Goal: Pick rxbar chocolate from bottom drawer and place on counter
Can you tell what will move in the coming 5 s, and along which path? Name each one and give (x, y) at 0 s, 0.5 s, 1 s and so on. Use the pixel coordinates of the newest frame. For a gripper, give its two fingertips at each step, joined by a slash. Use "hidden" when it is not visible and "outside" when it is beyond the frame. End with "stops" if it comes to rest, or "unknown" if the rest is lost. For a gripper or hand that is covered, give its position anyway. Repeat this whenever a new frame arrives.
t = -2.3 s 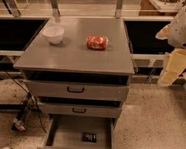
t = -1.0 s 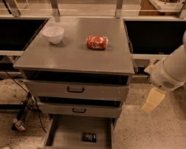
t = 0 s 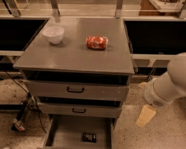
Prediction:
robot gripper: (138, 125)/(139, 85) (135, 130)/(138, 89) (133, 134)/(136, 93) (128, 136)/(130, 96) (125, 138)/(127, 99) (121, 135)/(124, 100) (119, 134)/(123, 100) (118, 136)/(121, 101) (116, 138)/(119, 102) (116, 138)/(117, 102) (116, 138)/(115, 103)

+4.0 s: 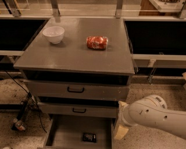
robot gripper: (116, 138)/(119, 102) (116, 138)/(117, 102) (116, 138)/(115, 103) (115, 138)/(114, 103) (110, 137)/(111, 104) (110, 138)/(110, 105) (109, 140)/(108, 108) (107, 142)/(104, 111) (106, 146)/(102, 116) (104, 148)/(100, 118) (103, 148)/(99, 119)

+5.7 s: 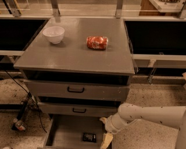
robot gripper: (102, 148)/(100, 119) (100, 147)/(98, 119) (100, 147)/(98, 119) (97, 147)/(97, 119) (95, 146)/(97, 120) (92, 146)/(96, 120) (91, 145)/(95, 120) (90, 144)/(95, 122) stops

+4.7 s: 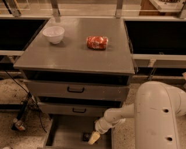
robot gripper: (90, 143)/(95, 122) (89, 143)/(95, 122) (89, 143)/(95, 123) (89, 144)/(95, 123) (88, 145)/(95, 123) (87, 145)/(94, 123) (87, 146)/(93, 124) (85, 146)/(92, 125) (85, 145)/(90, 126) stops

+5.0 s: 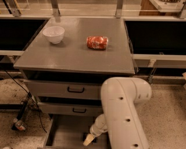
robot gripper: (85, 145)/(90, 127) (84, 146)/(90, 127) (83, 146)/(90, 127) (83, 146)/(90, 128) (83, 145)/(90, 128) (83, 145)/(89, 129) (84, 146)/(89, 131) stops

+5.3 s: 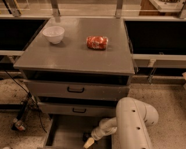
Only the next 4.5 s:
black rxbar chocolate bar: (90, 138) (90, 138) (90, 138) (88, 140) (85, 142) stops
robot gripper: (85, 148)/(90, 132) (85, 148)/(90, 133) (85, 148)/(90, 133) (86, 144)/(88, 137) (88, 141)/(88, 139) (88, 141)/(88, 139) (88, 141)/(88, 139) (86, 144)/(88, 137) (85, 146)/(89, 135) (84, 148)/(90, 133)

